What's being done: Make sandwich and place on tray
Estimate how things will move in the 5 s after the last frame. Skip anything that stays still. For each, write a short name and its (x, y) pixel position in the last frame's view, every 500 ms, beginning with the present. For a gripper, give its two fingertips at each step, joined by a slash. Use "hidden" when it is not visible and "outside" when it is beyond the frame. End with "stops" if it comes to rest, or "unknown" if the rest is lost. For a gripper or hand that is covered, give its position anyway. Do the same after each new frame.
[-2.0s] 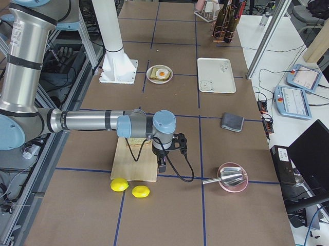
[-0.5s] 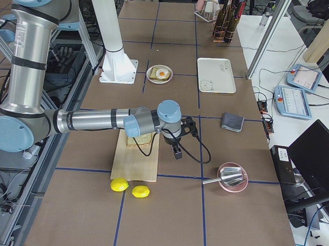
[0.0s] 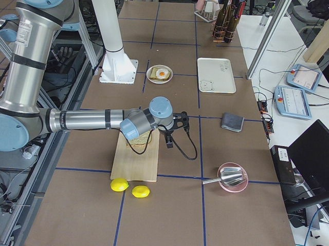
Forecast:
plain bread slice: (139, 139) (139, 139) (139, 139) (139, 139) (139, 139) (139, 139) (141, 132) (146, 120) (151, 108) (157, 90) (162, 77)
left gripper: (170, 148)/(169, 145) (161, 148)/(160, 144) (152, 148)/(151, 144) (145, 149)/(144, 144) (145, 148)/(144, 144) (145, 148)/(144, 144) (147, 140)/(146, 137) (151, 127)/(151, 123) (156, 113)/(156, 109) (161, 96)/(161, 92) (164, 83)/(164, 79)

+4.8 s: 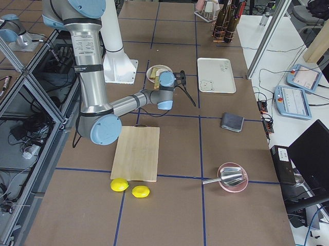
plain bread slice: (162, 78) (162, 75) (161, 72) stops
left gripper: (165, 84)/(165, 80) (164, 81)/(164, 77) (162, 78)/(162, 74) (161, 74)/(161, 71) (167, 81)/(167, 77) (175, 88)/(174, 83) (182, 99)/(182, 95) (187, 115)/(187, 112) (180, 139)/(180, 136) (167, 167)/(167, 164) (162, 178)/(162, 174)

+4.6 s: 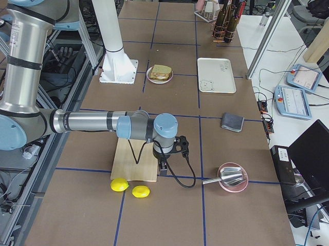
plain bread slice: (161, 70) (161, 70) (161, 70) (161, 70) (161, 70) (161, 70) (161, 70) (165, 69) (170, 66) (175, 64) (187, 64)
round white plate: (159, 74) (159, 74) (159, 74) (159, 74) (159, 74) (159, 74) (159, 74) (163, 73) (169, 70) (174, 68) (187, 69)
bread slice with fried egg: (160, 74) (160, 74) (160, 74) (160, 74) (160, 74) (160, 74) (160, 74) (164, 73) (169, 70) (174, 68) (187, 69)
left gripper: (163, 176)/(163, 173) (162, 178)/(162, 175) (161, 181)/(161, 178) (160, 182)/(160, 179) (160, 182)/(160, 179) (160, 183)/(160, 180) (159, 183)/(159, 180) (159, 184)/(159, 181) (158, 185)/(158, 182) (158, 186)/(158, 183) (158, 189)/(158, 186)
right gripper: outside outside (173, 48)/(173, 45) (170, 52)/(171, 49) (166, 60)/(166, 57) (162, 64)/(163, 62) (159, 66)/(160, 64) (161, 65)/(162, 62) (166, 63)/(166, 60) (170, 60)/(170, 58) (182, 61)/(181, 59)

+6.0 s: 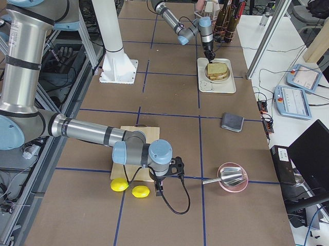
left gripper: (159, 196)/(159, 193) (160, 195)/(160, 191) (161, 194)/(161, 190) (163, 190)/(163, 187) (166, 180)/(166, 177) stops
right gripper: (211, 64)/(210, 62) (208, 52)/(207, 50) (205, 41)/(204, 38) (202, 32)/(202, 30) outside outside outside outside outside outside outside

